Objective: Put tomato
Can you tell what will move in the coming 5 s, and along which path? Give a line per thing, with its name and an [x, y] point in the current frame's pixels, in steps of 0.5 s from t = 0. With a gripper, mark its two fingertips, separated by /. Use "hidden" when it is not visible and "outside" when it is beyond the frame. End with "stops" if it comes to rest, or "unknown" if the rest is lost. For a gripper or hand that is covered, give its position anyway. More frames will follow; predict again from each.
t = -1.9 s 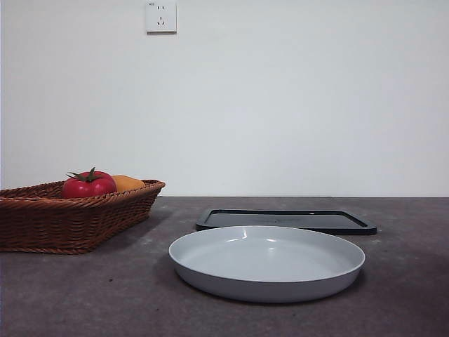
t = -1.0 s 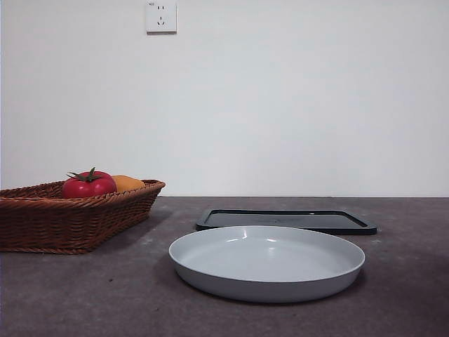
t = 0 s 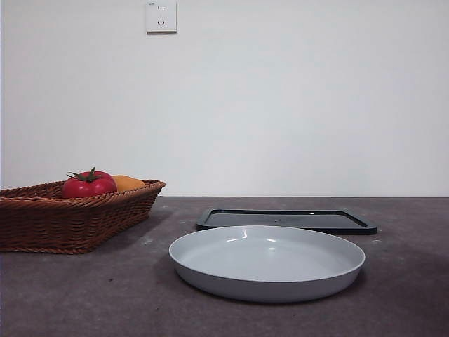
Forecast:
red tomato: [88, 195] [88, 195] [88, 195] [88, 195] [88, 195] [88, 195] [88, 195] [88, 195] [86, 195] [81, 179] [155, 139]
left gripper: outside outside outside outside [78, 35]/[83, 28] [59, 62]/[109, 6] [48, 109]/[107, 83] [57, 168]/[115, 160] [62, 201]/[118, 196] [59, 183]/[112, 187] [129, 150]/[192, 153]
right gripper: outside outside outside outside [394, 36]/[401, 43] [365, 12]/[422, 53] [363, 9]/[420, 51] stops

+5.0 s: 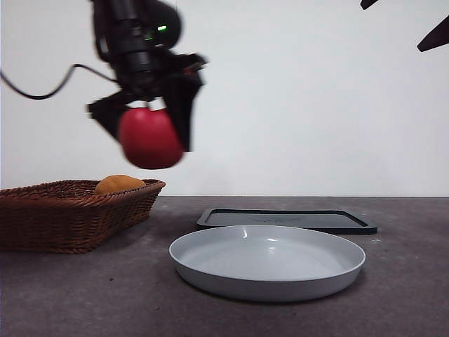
red tomato: [151, 138] [249, 162] [254, 225] [246, 230] [246, 230] [248, 231] [253, 231] [253, 230] [248, 230] [252, 230] [263, 191]
left gripper: [126, 149]/[188, 152] [221, 170]/[294, 180] [228, 229]/[296, 247] [219, 223]/[299, 240] [185, 112]/[248, 100] outside outside outside outside outside outside
right gripper: [363, 8]/[419, 50] [363, 8]/[419, 50] [363, 8]/[419, 50] [363, 8]/[419, 50] [363, 8]/[419, 50] [363, 8]/[419, 50] [363, 8]/[419, 50] [333, 17]/[387, 65] [226, 140]/[292, 160] [217, 231]/[282, 227] [236, 211]/[286, 203]

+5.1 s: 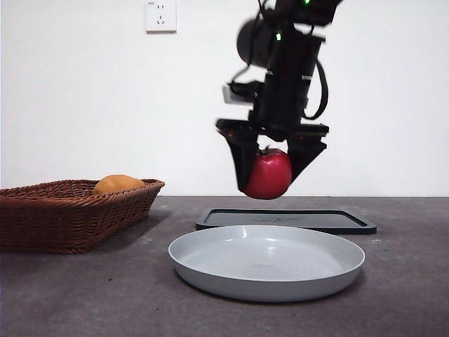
red tomato: [267, 174] [273, 196] [274, 200] stops
right gripper: [243, 192]/[287, 185] [251, 204]/[291, 203] [257, 164]/[307, 165] [317, 82]/[362, 82] [392, 81]/[396, 83] [435, 7]/[439, 11] outside outside outside outside outside

